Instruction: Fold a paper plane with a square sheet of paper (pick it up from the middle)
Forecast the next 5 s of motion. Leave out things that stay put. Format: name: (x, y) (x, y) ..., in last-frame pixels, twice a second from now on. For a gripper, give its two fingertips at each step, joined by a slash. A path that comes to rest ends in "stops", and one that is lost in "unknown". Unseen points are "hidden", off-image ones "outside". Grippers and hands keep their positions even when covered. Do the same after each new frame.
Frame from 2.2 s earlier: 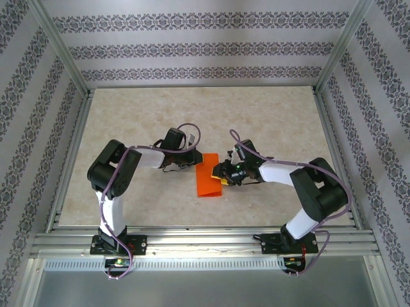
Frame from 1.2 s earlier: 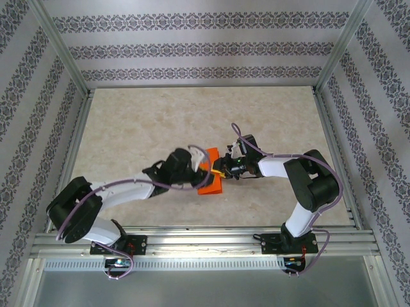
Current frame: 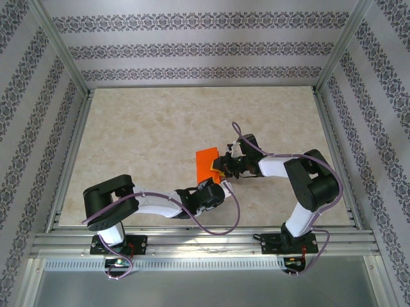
orange folded paper: (208, 171) (207, 171) (207, 171) (206, 171) (205, 171) (205, 170) (205, 170) (204, 170) (202, 169) (199, 167) (197, 166)
robot's left gripper: (214, 182)/(219, 193) (217, 185)/(218, 187) (214, 184)/(215, 184) (211, 178)/(211, 178) (211, 177)/(211, 177) (210, 176)/(211, 176) (208, 176)/(209, 176) (207, 176)/(208, 176) (207, 176)/(207, 177) (203, 176)/(203, 176) (203, 177)/(203, 177)
robot's right gripper: (211, 168)/(213, 171) (211, 168)/(213, 171) (216, 166)/(220, 170) (227, 174)/(229, 175) (220, 184)/(220, 184) (219, 183)/(219, 183) (217, 184)/(217, 184) (215, 184)/(215, 184) (213, 185)/(213, 185) (217, 185)/(217, 185) (209, 181)/(209, 181)

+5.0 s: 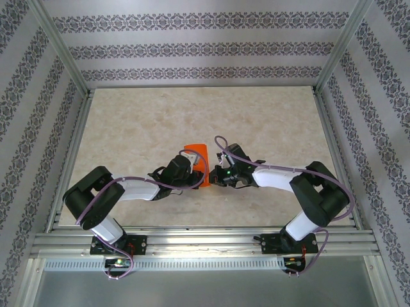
orange folded paper: (197, 166) (197, 167) (196, 168) (200, 170) (201, 170) (202, 170) (203, 170) (203, 169) stops
robot's left gripper: (203, 177)/(203, 177) (204, 176)/(204, 176) (203, 176)/(204, 176) (198, 172)/(199, 172) (196, 175)/(197, 175) (195, 174)/(196, 174) stops

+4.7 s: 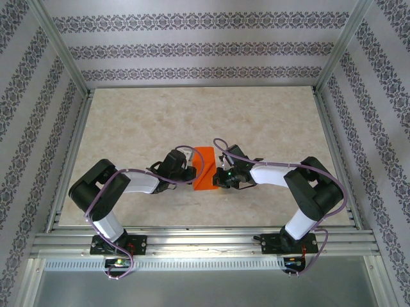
robot's right gripper: (214, 184)/(214, 184) (214, 184)/(214, 184) (206, 169)/(206, 169) (202, 169)/(202, 169) (204, 171)/(204, 171) (209, 164)/(209, 164) (214, 167)/(214, 167) (222, 163)/(222, 163) (211, 167)/(211, 167) stops

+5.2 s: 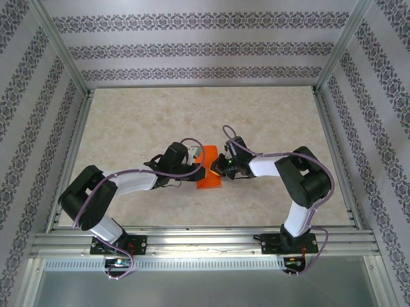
robot's left gripper: (206, 174)/(206, 174) (209, 178)/(209, 178) (209, 180)/(209, 180) (205, 183)/(206, 183) (203, 186)/(203, 186) (197, 189)/(197, 189) (205, 180)/(205, 180) (203, 184)/(204, 184) stops
robot's right gripper: (211, 170)/(211, 170) (211, 170)/(212, 170) (212, 170)/(212, 170) (212, 170)/(212, 170) (212, 171)/(212, 171) (213, 171)/(213, 171) (213, 171)/(213, 171) (213, 171)/(213, 171) (205, 173)/(205, 173) (212, 171)/(212, 172) (221, 164)/(221, 164)

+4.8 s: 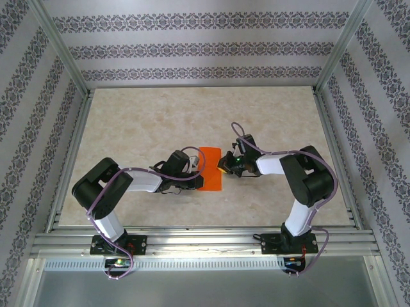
robot's left gripper: (203, 184)/(203, 184) (203, 184)/(203, 184) (203, 182)/(203, 182) (211, 174)/(211, 173) (211, 177)/(211, 177) (206, 182)/(206, 182) (204, 184)/(204, 184) (204, 185)/(204, 184) (199, 189)/(200, 189) (191, 195)/(191, 195) (196, 179)/(197, 179)
robot's right gripper: (218, 167)/(218, 167) (212, 166)/(212, 166) (214, 171)/(214, 171) (214, 170)/(214, 170) (214, 170)/(214, 170) (214, 172)/(214, 172) (213, 172)/(213, 172) (208, 177)/(208, 177) stops

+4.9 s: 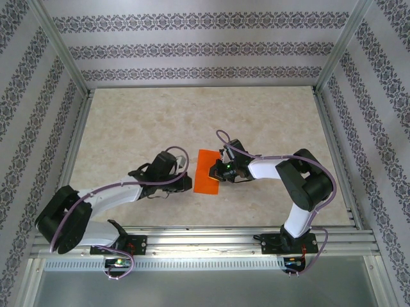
orange folded paper: (208, 172) (208, 172) (208, 173) (209, 173) (209, 173) (209, 173) (208, 174) (208, 174) (222, 165) (236, 157) (250, 148)
robot's left gripper: (191, 185)/(192, 185) (204, 174)/(205, 174) (203, 178)/(203, 178) (204, 178)/(204, 178) (204, 179)/(204, 179) (204, 179)/(205, 179) (204, 179)/(205, 179) (204, 180)/(204, 180) (204, 178)/(205, 178) (191, 159)/(199, 159) (167, 159)/(188, 160)
robot's right gripper: (209, 176)/(210, 176) (215, 171)/(216, 171) (216, 183)/(220, 185) (214, 185)/(217, 187) (214, 179)/(218, 182) (215, 185)/(219, 187) (213, 174)/(218, 178) (212, 170)/(215, 173) (214, 171)/(214, 171) (227, 154)/(227, 154) (251, 147)/(251, 147)

